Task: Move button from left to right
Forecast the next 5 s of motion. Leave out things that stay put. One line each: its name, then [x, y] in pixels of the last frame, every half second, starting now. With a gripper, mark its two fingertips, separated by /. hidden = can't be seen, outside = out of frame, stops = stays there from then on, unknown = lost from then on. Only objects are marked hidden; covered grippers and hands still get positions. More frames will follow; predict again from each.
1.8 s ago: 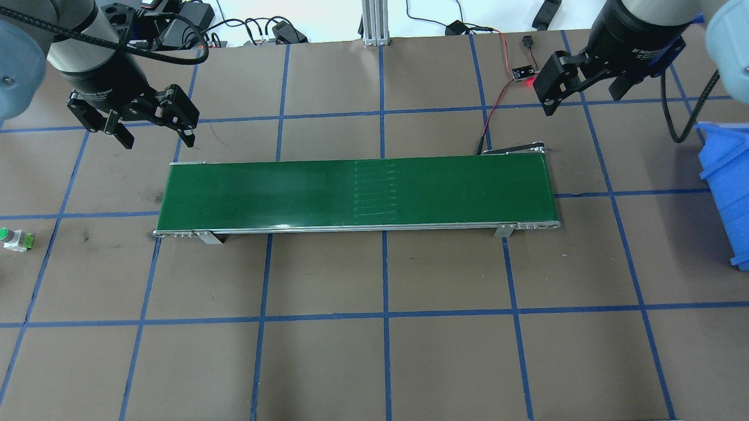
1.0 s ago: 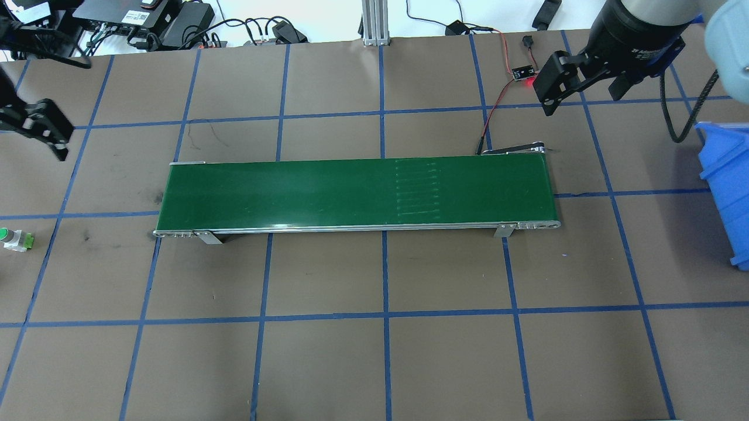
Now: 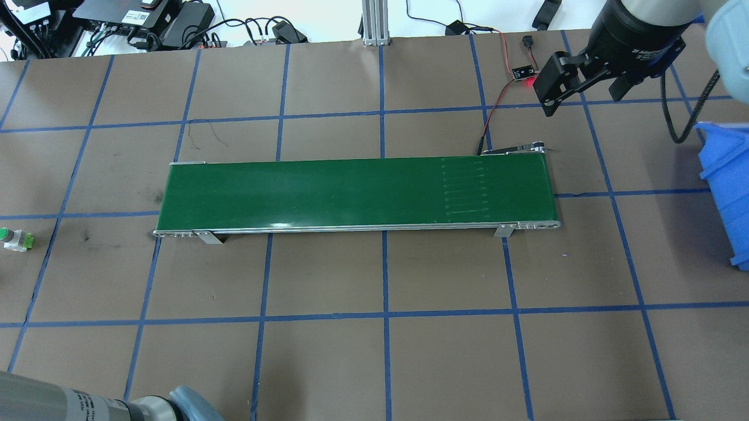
green-capped push button: [15, 240] [15, 240] [15, 240] [15, 240] [16, 240] [13, 232] [18, 193] [79, 143] [149, 148] [181, 171] [198, 179]
robot's left gripper: outside outside outside/[14, 220] outside/[32, 226] [25, 238]/[27, 237] [25, 238]/[25, 238] [14, 191]/[14, 191] [91, 138]/[91, 138] [165, 143]/[165, 143] [177, 174]/[199, 173] [167, 181]/[206, 180]

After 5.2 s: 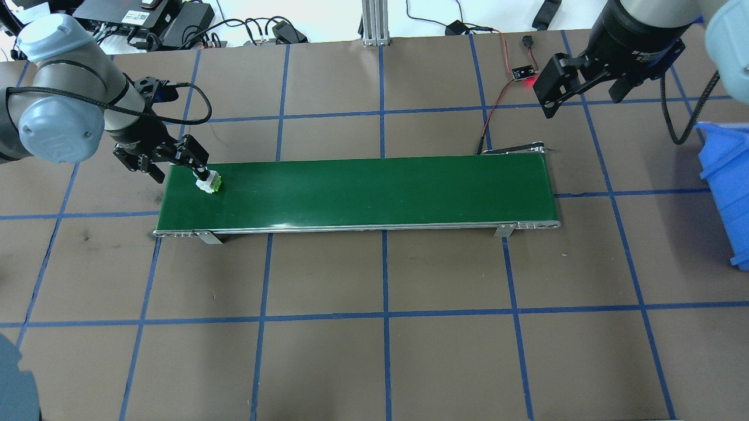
green-capped push button: [206, 179] [231, 178] [257, 178] [283, 177] [308, 177] [334, 175] [360, 175] [388, 174] [414, 173] [440, 173] [466, 172]
robot's left gripper: [164, 180]/[205, 178] [168, 170]/[215, 168] [166, 162]/[215, 161] [165, 162]/[215, 162] [162, 175]/[213, 175] [161, 178]/[213, 177] [165, 186]/[219, 186] stops
robot's right gripper: [548, 112]/[610, 98] [546, 105]/[609, 91] [537, 101]/[596, 88] [512, 103]/[563, 94] [504, 141]/[551, 135] [506, 161]/[553, 160] [501, 160]/[548, 159] [490, 153]/[536, 159] [473, 148]/[519, 156] [441, 143]/[486, 153] [452, 169]/[471, 171]

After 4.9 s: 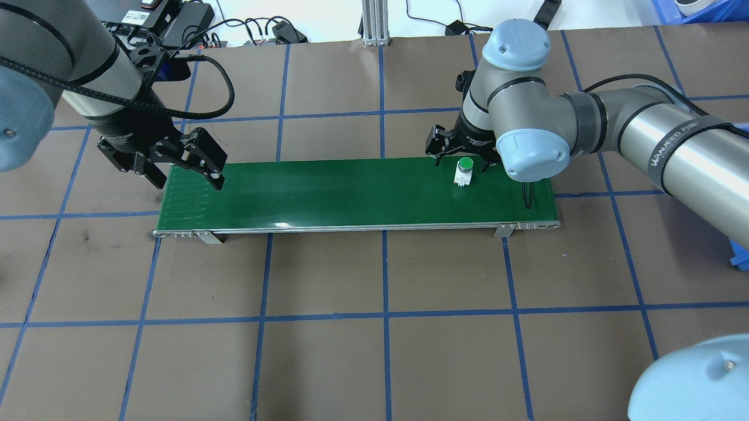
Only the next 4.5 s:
green-capped push button: [463, 172] [484, 173] [566, 144] [680, 127] hidden hidden hidden hidden hidden hidden
robot's left gripper: [165, 185]/[219, 185] [166, 185]/[220, 186] [168, 178]/[221, 179] [166, 171]/[219, 172] stops
robot's right gripper: [446, 166]/[471, 169] [475, 175]/[478, 175] [559, 142]/[561, 142] [722, 130]/[723, 130] outside outside outside outside outside [738, 127]/outside

